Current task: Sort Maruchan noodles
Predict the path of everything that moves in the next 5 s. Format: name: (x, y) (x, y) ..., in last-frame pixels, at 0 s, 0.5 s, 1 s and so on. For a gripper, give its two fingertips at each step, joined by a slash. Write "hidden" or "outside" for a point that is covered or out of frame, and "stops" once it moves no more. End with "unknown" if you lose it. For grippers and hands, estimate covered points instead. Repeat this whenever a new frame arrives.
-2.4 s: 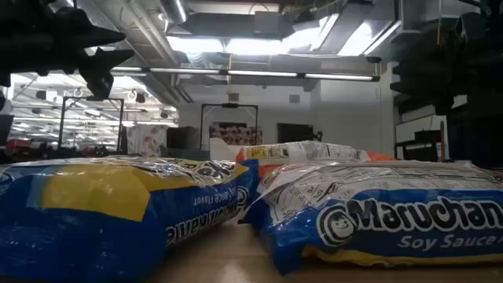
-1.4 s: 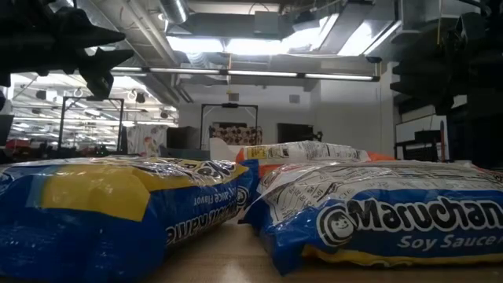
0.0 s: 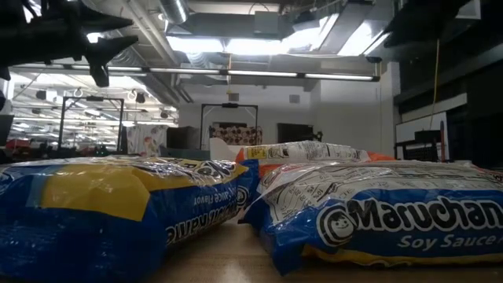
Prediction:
orange noodle packet: hidden hidden hidden (465, 179) (401, 136) (322, 86) (279, 113) hidden hidden hidden hidden
robot's right gripper: (383, 40)/(383, 51) (391, 141)/(380, 139) (417, 184)/(404, 177) (433, 205)/(425, 201) (393, 163)/(393, 163) (284, 75)/(284, 75) (240, 119)/(240, 119) (239, 147)/(240, 147) (238, 147)/(245, 145) (300, 81)/(307, 88) (315, 83)/(334, 112)

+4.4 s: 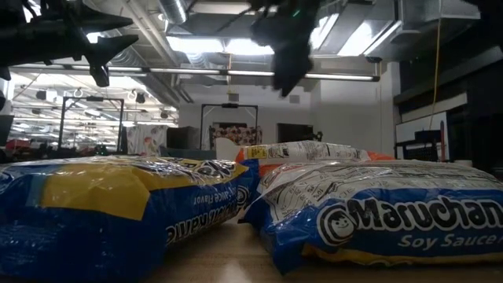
blue and yellow noodle packet: (122, 214) (122, 214) (121, 214) (121, 214) (120, 214) (117, 214) (113, 214) stops
blue and white noodle packet: (382, 214) (382, 214) (383, 215) (384, 215) (385, 216) (386, 217) (387, 217) (387, 218) (387, 218) (391, 219) (391, 219)
orange noodle packet: (313, 164) (313, 164) (315, 169) (318, 175) (321, 181) (316, 181) (312, 181) (310, 181) (310, 181) (312, 181) (305, 179)
robot's left gripper: (138, 37)/(133, 23) (138, 37)/(133, 23) (139, 40)/(134, 26) (139, 40)/(134, 27) (139, 40)/(134, 27) (139, 40)/(134, 27) (139, 45)/(135, 31) (140, 47)/(136, 34) (141, 53)/(138, 40) stops
robot's right gripper: (280, 89)/(287, 95) (310, 75)/(326, 101) (324, 120)/(362, 151) (295, 184)/(357, 215) (321, 192)/(344, 204) (332, 183)/(332, 184) (287, 74)/(287, 74) (297, 73)/(303, 80) (293, 124)/(361, 167) (297, 184)/(352, 206) (331, 197)/(334, 198)

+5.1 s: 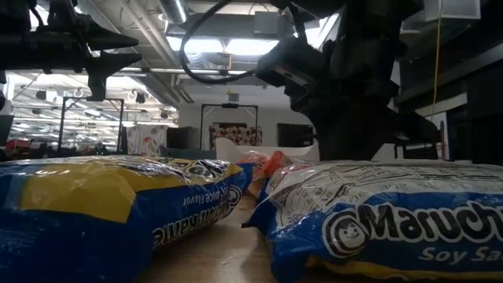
orange noodle packet: (303, 178) (272, 123) (256, 99) (261, 120) (268, 139) (270, 146) stops
robot's left gripper: (141, 56)/(139, 44) (141, 57)/(139, 45) (141, 57)/(139, 45) (142, 63)/(141, 51) (139, 69)/(141, 58) (139, 69)/(141, 59) (139, 70)/(141, 60) (141, 71)/(142, 60) stops
robot's right gripper: (328, 191)/(330, 192) (290, 109)/(291, 109) (276, 83)/(276, 83) (275, 116)/(275, 116) (289, 137)/(285, 136) (276, 91)/(271, 101) (321, 101)/(323, 121) (293, 158)/(324, 184) (308, 146)/(343, 166) (279, 161)/(314, 185) (285, 176)/(309, 196)

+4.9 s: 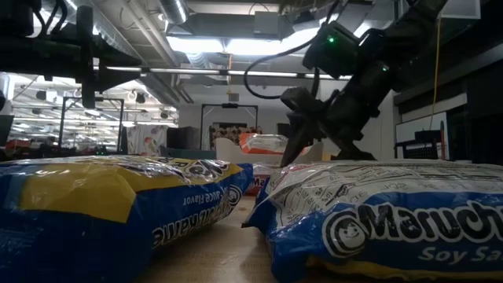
red noodle packet: (280, 179) (276, 177) (255, 149) (231, 96) (247, 88) (269, 113) (291, 138) hidden hidden hidden hidden
robot's right gripper: (284, 174)/(313, 197) (293, 183)/(299, 188) (280, 163)/(282, 166) (240, 86)/(242, 89) (280, 92)/(282, 93) (310, 120)/(312, 121) (306, 141)/(308, 142) (306, 149)/(313, 151) (309, 121)/(320, 129) (364, 102)/(377, 112) (391, 141)/(422, 168)

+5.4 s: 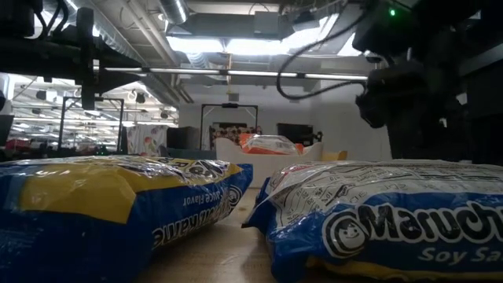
red noodle packet: hidden hidden hidden hidden hidden hidden hidden hidden hidden (340, 121) (313, 100)
robot's right gripper: (399, 168)/(429, 194) (404, 184)/(426, 208) (406, 188)/(417, 202) (393, 170)/(402, 185) (371, 147)/(378, 161) (355, 134)/(359, 164) (384, 160)/(377, 203) (384, 183)/(378, 205) (377, 192)/(377, 193) (360, 149)/(360, 150) (312, 100)/(312, 100)

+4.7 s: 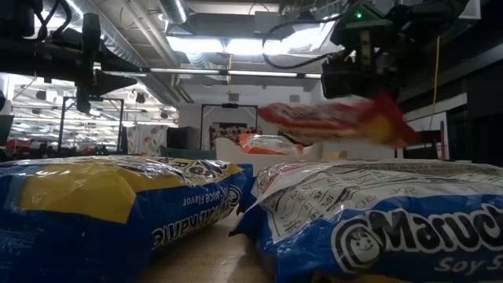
red noodle packet: (340, 121) (294, 86) (306, 115) (300, 134) (301, 137) (294, 141) (295, 145) (299, 149) (299, 150) hidden hidden
robot's right gripper: (340, 126)/(340, 126) (301, 88)/(301, 88) (319, 109)/(319, 109) (309, 133)/(309, 133) (315, 136)/(315, 136) (301, 139)/(301, 139) (304, 139)/(305, 141) (296, 132)/(305, 141) (303, 100)/(314, 106) (307, 143)/(315, 146) (308, 146)/(316, 149)

